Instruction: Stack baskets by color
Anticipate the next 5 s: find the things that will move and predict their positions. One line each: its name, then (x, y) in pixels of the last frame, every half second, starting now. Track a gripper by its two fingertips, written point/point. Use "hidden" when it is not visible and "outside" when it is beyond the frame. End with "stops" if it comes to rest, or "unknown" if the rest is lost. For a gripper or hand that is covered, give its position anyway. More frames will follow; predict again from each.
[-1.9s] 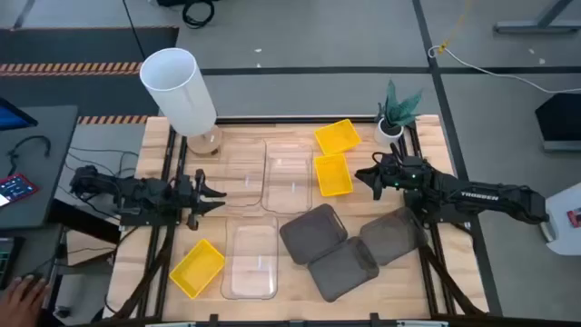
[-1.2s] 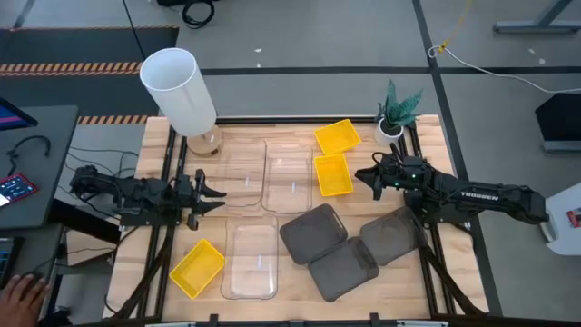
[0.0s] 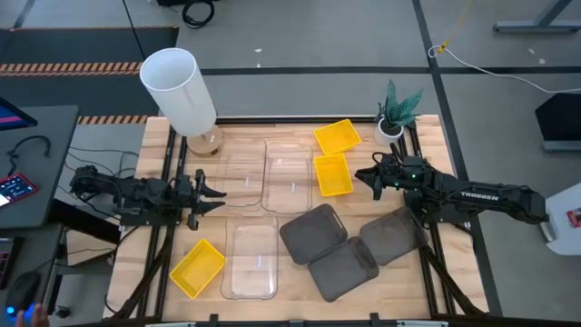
robot's right gripper: (355, 174)/(356, 171) (355, 174)/(356, 171) (355, 174)/(356, 171) (355, 174)/(356, 171) (355, 174)/(356, 171) (355, 174)/(356, 171) (355, 167)/(356, 164) (357, 158)/(358, 155) (353, 162)/(354, 158) (348, 164)/(350, 160) (351, 148)/(353, 143)

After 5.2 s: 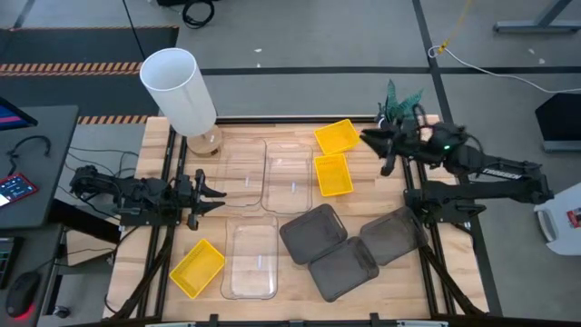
robot's right gripper: (361, 135)/(362, 129) (415, 93)/(417, 88) (390, 94)/(394, 90) (368, 115)/(372, 111) (353, 136)/(356, 132) (348, 151)/(351, 146) (350, 179)/(351, 173) (344, 195)/(343, 185) (340, 198)/(339, 187) (339, 196)/(339, 191) (343, 197)/(343, 196)

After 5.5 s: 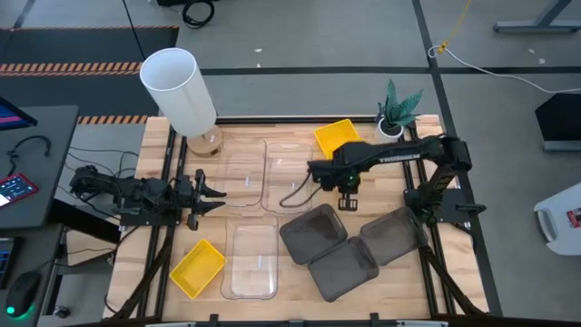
yellow plastic basket: (340, 169) (345, 141) (347, 133) (343, 135) (346, 138) stops
yellow plastic basket: (337, 137) (337, 137) (337, 137) (337, 137) (343, 139) (348, 140) stops
robot's right gripper: (347, 190)/(347, 189) (336, 153)/(336, 152) (333, 143)/(333, 143) (331, 141)/(331, 141) (333, 145)/(335, 144) (339, 148)/(344, 145) (341, 163)/(344, 159) (338, 171)/(340, 166) (324, 181)/(325, 176) (313, 191)/(313, 185) (313, 206)/(313, 200)

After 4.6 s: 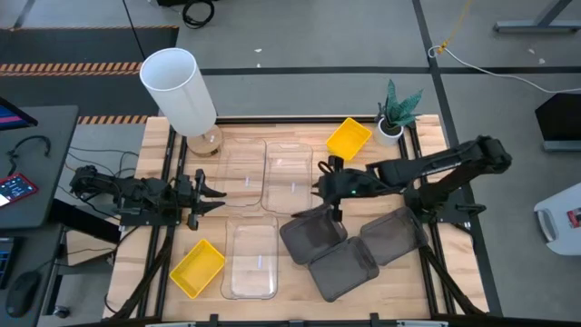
yellow plastic basket: (197, 269) (197, 269) (197, 269) (197, 269) (197, 269) (197, 269) (196, 268) (192, 268) (189, 267) (185, 257) (193, 228)
robot's left gripper: (226, 196)/(225, 203) (225, 195)/(223, 201) (220, 218)/(217, 222) (218, 239)/(215, 245) (210, 244)/(209, 250) (197, 244)/(197, 253) (193, 244)/(197, 251) (191, 246)/(194, 251) (192, 250)/(192, 250) (185, 237)/(185, 237) (199, 204)/(200, 204)
robot's right gripper: (311, 193)/(311, 187) (313, 205)/(314, 200) (315, 196)/(315, 190) (314, 190)/(314, 184) (313, 187)/(313, 181) stops

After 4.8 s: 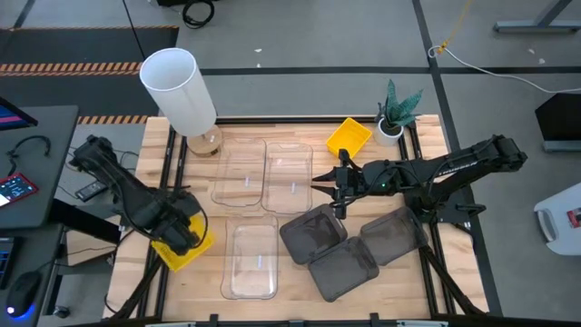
yellow plastic basket: (182, 242) (208, 207) (232, 190) (248, 183) (261, 175) (272, 168) (275, 165) (277, 160) (279, 159) (289, 156) (299, 154)
robot's left gripper: (186, 220)/(186, 220) (209, 180)/(209, 180) (233, 175)/(233, 175) (248, 163)/(248, 163) (269, 151)/(269, 151) (270, 149)/(271, 149) (274, 146)/(274, 146) (276, 144)/(276, 144) (276, 143)/(276, 144) (272, 139)/(279, 150) (255, 145)/(260, 157)
robot's right gripper: (311, 186)/(312, 180) (301, 182)/(302, 176) (289, 188)/(290, 182) (282, 170)/(285, 162) (286, 163)/(290, 154) (289, 160)/(294, 152) (292, 159)/(296, 151) (297, 148)/(298, 147) (297, 148)/(297, 147) (299, 144)/(300, 144) (313, 143)/(313, 143)

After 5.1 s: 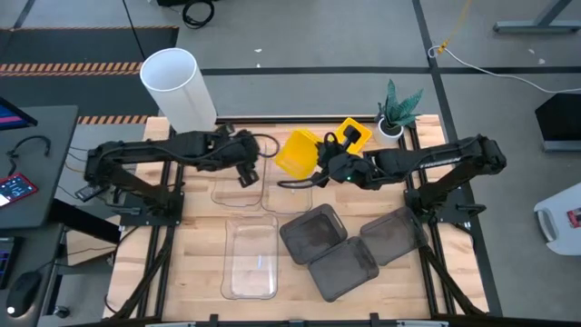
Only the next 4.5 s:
yellow plastic basket: (349, 139) (349, 139) (349, 139) (346, 145) (344, 152) (341, 158) stops
yellow plastic basket: (349, 140) (349, 140) (349, 140) (346, 145) (344, 152) (341, 159) stops
yellow plastic basket: (300, 153) (322, 144) (342, 132) (345, 137) (344, 145) (343, 154) (341, 158) stops
robot's left gripper: (249, 147)/(255, 158) (232, 158)/(237, 167) (228, 172)/(232, 180) (229, 186)/(232, 194) (231, 192)/(233, 200) (231, 192)/(233, 200) (231, 191)/(233, 199) (233, 180)/(234, 189) (234, 179)/(236, 187) (234, 176)/(236, 184)
robot's right gripper: (317, 144)/(317, 144) (333, 138)/(333, 138) (349, 119)/(349, 118) (350, 121)/(351, 121) (355, 131)/(356, 130) (358, 151)/(362, 147) (362, 153)/(367, 149) (360, 153)/(365, 149) (359, 159)/(364, 154) (356, 153)/(360, 148)

